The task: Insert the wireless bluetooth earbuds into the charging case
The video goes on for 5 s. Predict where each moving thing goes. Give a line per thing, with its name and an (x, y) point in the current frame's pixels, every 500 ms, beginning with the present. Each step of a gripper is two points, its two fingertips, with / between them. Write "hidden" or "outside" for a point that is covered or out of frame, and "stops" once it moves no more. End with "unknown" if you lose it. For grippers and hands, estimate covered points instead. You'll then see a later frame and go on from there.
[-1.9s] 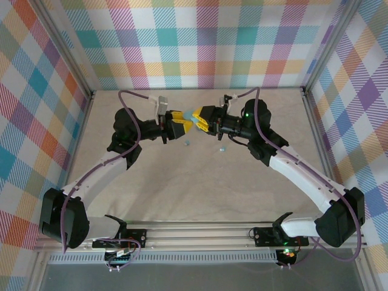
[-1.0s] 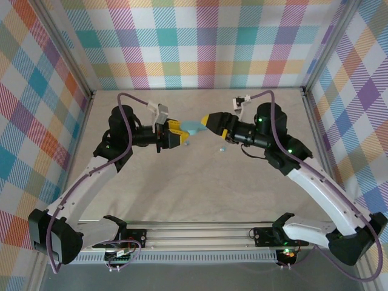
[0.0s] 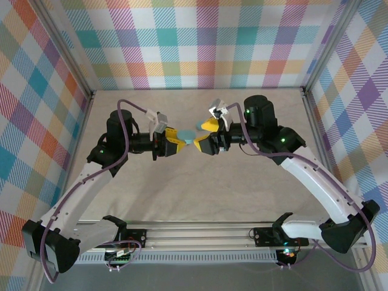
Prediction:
robot's right gripper: (195, 141)/(202, 128) (188, 145)/(195, 130) (186, 139)/(195, 125) (185, 124)/(196, 112) (185, 127)/(195, 116) (186, 124)/(197, 117) (213, 123)/(225, 124) (225, 145)/(230, 147) (224, 148)/(228, 150) (222, 144)/(226, 146) (220, 142)/(225, 145)

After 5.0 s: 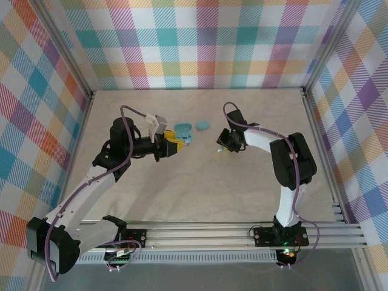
light blue charging case: (183, 133) (184, 133) (184, 133) (184, 133) (184, 133) (184, 133) (184, 133) (185, 137) (185, 138) stops
light blue earbud: (220, 150) (220, 150) (220, 150) (220, 150) (220, 150) (220, 150) (219, 143) (211, 137) (202, 142) (196, 143) (192, 144)
robot's left gripper: (180, 138)/(182, 142) (180, 138)/(183, 142) (180, 138)/(183, 142) (180, 138)/(183, 142) (180, 138)/(183, 142) (181, 138)/(183, 143) (181, 139)/(183, 143) (181, 143)/(184, 147) stops
robot's right gripper: (220, 142)/(225, 145) (221, 143)/(225, 146) (221, 143)/(225, 146) (219, 145)/(224, 148) (220, 148)/(224, 150) (221, 149)/(223, 149) (221, 142)/(222, 143) (214, 133)/(215, 133) (203, 140)/(205, 139) (196, 136)/(197, 136) (194, 140)/(195, 139)

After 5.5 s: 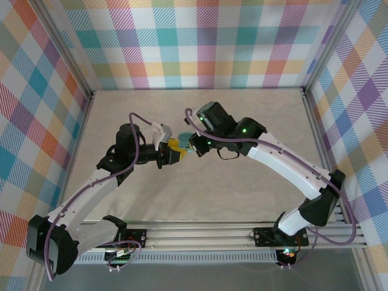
robot's right gripper: (192, 142)/(193, 141) (188, 146)/(193, 143) (187, 146)/(191, 142) (183, 146)/(188, 141) (183, 145)/(189, 141) (181, 145)/(186, 140) (176, 143)/(181, 139) (190, 139)/(195, 135) (191, 147)/(198, 142) (193, 146)/(198, 142) (194, 141)/(197, 139)

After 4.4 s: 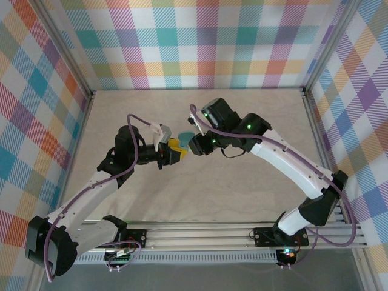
light blue earbud: hidden hidden hidden hidden hidden hidden hidden hidden (191, 144) (196, 137) (209, 145)
robot's right gripper: (192, 146)/(198, 142) (195, 141)/(198, 139) (192, 141)/(194, 140) (190, 141)/(192, 140) (187, 142)/(189, 141) (186, 143)/(191, 140) (188, 143)/(194, 140) (189, 145)/(194, 142) (192, 143)/(193, 142) (193, 137)/(194, 137) (218, 136)/(219, 136)

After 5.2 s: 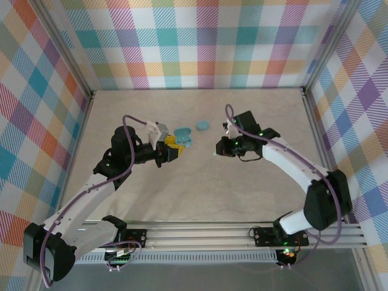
light blue earbud: (215, 153) (216, 162) (218, 168) hidden hidden hidden hidden hidden hidden hidden hidden
robot's right gripper: (216, 151)/(217, 151) (217, 166)/(219, 166) (218, 167)/(223, 168) (217, 162)/(223, 160) (217, 167)/(222, 163) (218, 167)/(221, 164) (218, 168)/(220, 165) (218, 164)/(219, 162) (215, 145)/(216, 144) (208, 153)/(209, 152) (202, 159)/(203, 158)

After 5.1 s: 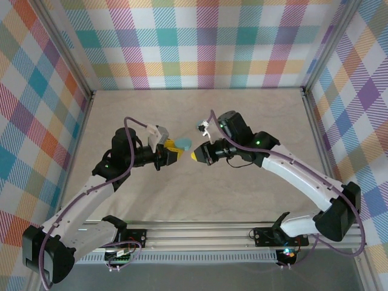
robot's right gripper: (194, 155)/(195, 154) (185, 151)/(186, 150) (185, 138)/(186, 137) (189, 132)/(189, 131) (191, 137)/(192, 137) (192, 141)/(192, 140) (190, 141)/(191, 141) (190, 143)/(191, 142) stops

